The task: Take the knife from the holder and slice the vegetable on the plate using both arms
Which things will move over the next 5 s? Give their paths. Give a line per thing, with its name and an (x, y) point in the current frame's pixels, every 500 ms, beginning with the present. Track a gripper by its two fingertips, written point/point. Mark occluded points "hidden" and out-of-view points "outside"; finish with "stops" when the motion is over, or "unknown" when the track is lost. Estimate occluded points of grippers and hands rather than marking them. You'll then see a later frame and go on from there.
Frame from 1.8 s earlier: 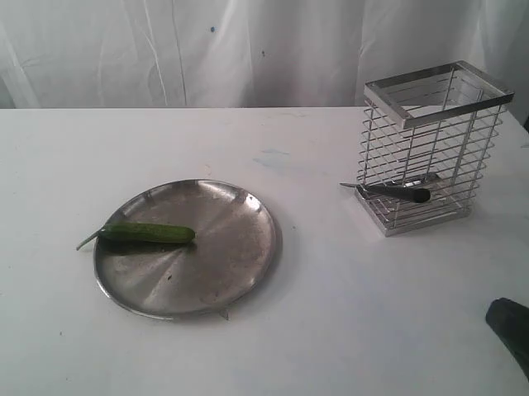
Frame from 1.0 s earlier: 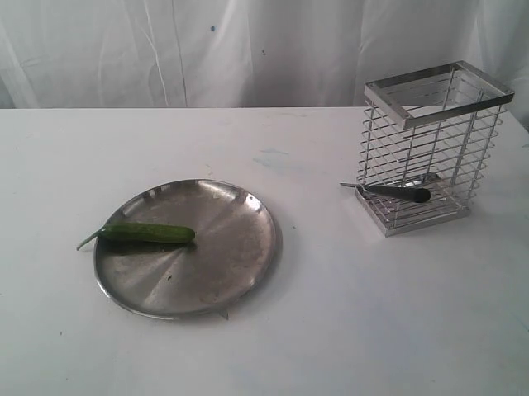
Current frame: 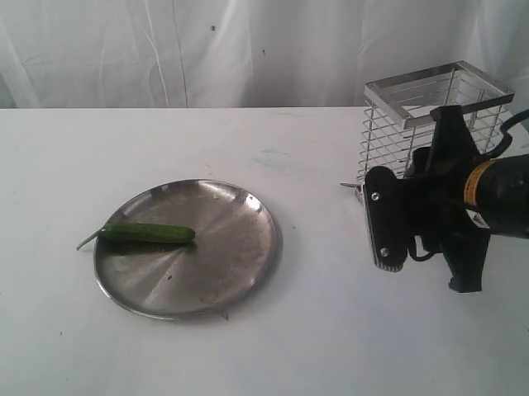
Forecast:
wire knife holder: (430, 148) (430, 148) (430, 148) (430, 148) (430, 148) (430, 148) (430, 148) (430, 148) (430, 148) (439, 154) (444, 159)
robot's right gripper: (417, 225)/(411, 177) (410, 215)/(407, 177) (404, 217)/(400, 180) (413, 212)/(411, 176) (401, 216)/(403, 180) (396, 223)/(396, 191) (396, 222)/(394, 191) (395, 209)/(393, 188) (394, 203)/(393, 186) (417, 188)/(420, 172) (408, 203)/(414, 188)

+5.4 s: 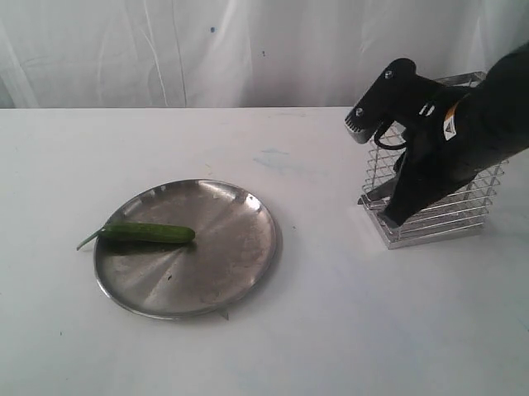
black knife: (403, 180) (406, 167) (420, 139) (388, 118) (337, 154) (299, 220) (281, 254) (271, 265) (260, 270) (259, 245) (258, 202)
robot's right gripper: (398, 192)/(408, 180) (393, 181)/(405, 171) (422, 129)/(436, 118) (417, 111)/(433, 100) (320, 156)/(333, 148) (290, 216)/(301, 207) (281, 267)/(290, 257) (296, 296)/(305, 287) (286, 299)/(294, 290) (283, 277)/(292, 269) (286, 235)/(297, 227)

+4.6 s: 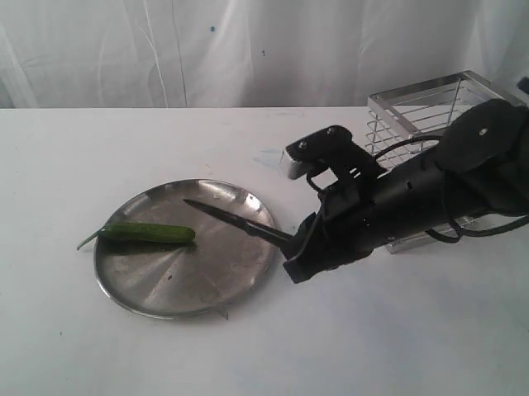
black knife: (256, 229) (258, 195) (239, 216) (221, 227) (211, 217) (210, 219) (198, 210) (238, 177) (247, 174) (249, 169) (245, 166)
robot's left gripper: outside outside outside outside (19, 245)/(64, 259) (43, 262)/(83, 301) (70, 234)/(89, 298) (106, 188)/(130, 238) (137, 204)/(153, 243) (148, 222)/(160, 254) (143, 230)/(153, 246)
robot's right gripper: (280, 263)/(290, 254) (284, 238)/(295, 230) (255, 250)/(270, 242) (238, 281)/(253, 274) (224, 265)/(239, 259) (223, 269)/(238, 263) (211, 256)/(226, 251) (244, 219)/(259, 217) (256, 215)/(271, 212) (257, 213)/(271, 210) (253, 205)/(267, 202)

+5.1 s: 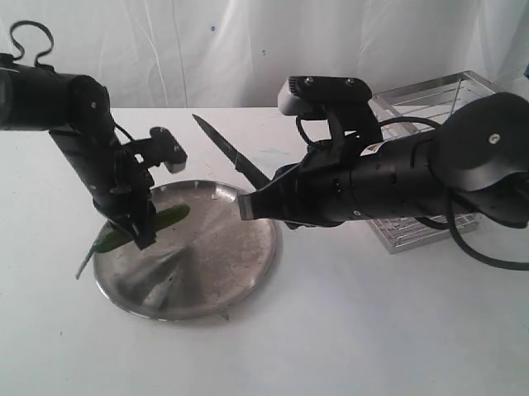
black knife: (245, 166) (252, 224) (242, 232) (231, 241) (230, 256) (225, 252) (218, 252) (208, 246) (208, 250) stops
green cucumber: (141, 229) (147, 275) stops
robot's left gripper: (140, 220)/(154, 235) (143, 270)/(164, 277) (138, 263)/(173, 269) (128, 224)/(164, 233) (122, 207)/(159, 217) (122, 206)/(160, 215) (122, 205)/(160, 215) (122, 205)/(160, 215) (124, 202)/(163, 211) (126, 206)/(164, 213) (144, 199)/(168, 202)
robot's right gripper: (253, 209)/(267, 206) (274, 258)/(285, 249) (275, 273)/(285, 263) (260, 273)/(270, 261) (253, 285)/(263, 273) (251, 284)/(261, 273) (241, 288)/(251, 276) (233, 278)/(243, 267) (235, 284)/(245, 273) stops

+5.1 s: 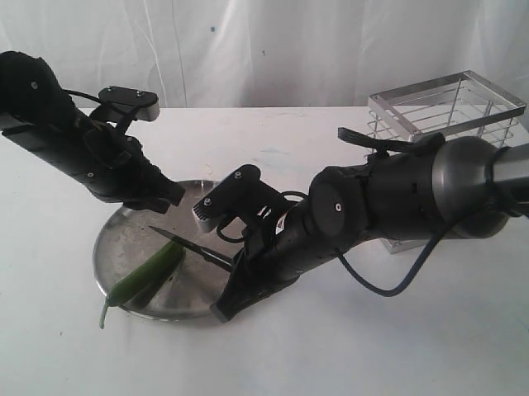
black knife: (208, 253) (208, 254) (208, 258) (210, 265) (208, 265) (210, 268) (211, 271) (213, 273) (213, 275) (214, 276) (223, 247)
green cucumber: (145, 274) (145, 274) (146, 276) (143, 278) (142, 279) (142, 280) (142, 281) (141, 282) (134, 283) (128, 284) (126, 285)
round steel plate: (184, 249) (184, 249) (184, 250) (180, 254) (179, 254) (179, 254) (179, 254) (179, 254) (177, 256) stops
small cucumber slice: hidden hidden hidden hidden hidden hidden hidden (175, 247) (174, 247) (173, 248) (194, 230)
robot's left gripper: (152, 199)/(170, 201) (168, 216)/(190, 218) (170, 232)/(192, 235) (171, 210)/(192, 214) (158, 225)/(190, 234) (159, 248)/(192, 255) (148, 235)/(181, 247) (131, 272)/(163, 287) (118, 268)/(150, 281) stops
robot's right gripper: (234, 287)/(244, 277) (234, 288)/(245, 277) (235, 291)/(245, 280) (237, 298)/(247, 287) (234, 300)/(244, 289) (237, 308)/(247, 297) (236, 305)/(246, 295) (238, 311)/(247, 300) (242, 314)/(251, 303) (245, 310)/(254, 298) (249, 280)/(258, 269)

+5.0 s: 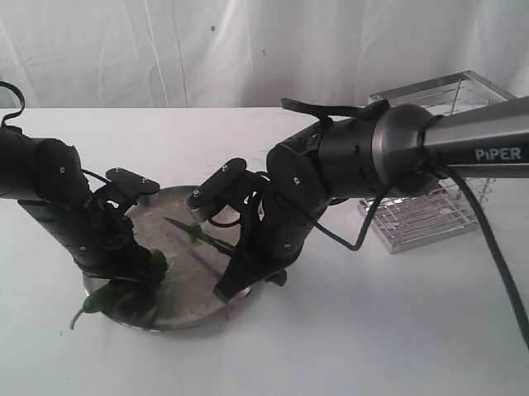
black knife: (223, 247) (210, 232) (193, 269) (193, 272) (194, 274) stops
robot's left gripper: (119, 270)/(151, 281) (116, 256)/(155, 268) (112, 222)/(154, 233) (112, 222)/(154, 233) (113, 221)/(155, 231) (116, 220)/(158, 229) (117, 219)/(159, 228) (117, 219)/(159, 228) (117, 220)/(159, 229) (128, 232)/(160, 238) (146, 241)/(184, 249)
robot's right gripper: (249, 280)/(258, 269) (234, 270)/(246, 261) (217, 309)/(229, 299) (219, 315)/(232, 305) (221, 317)/(233, 307) (220, 320)/(233, 310) (217, 318)/(229, 308) (210, 325)/(223, 314) (216, 319)/(229, 309) stops

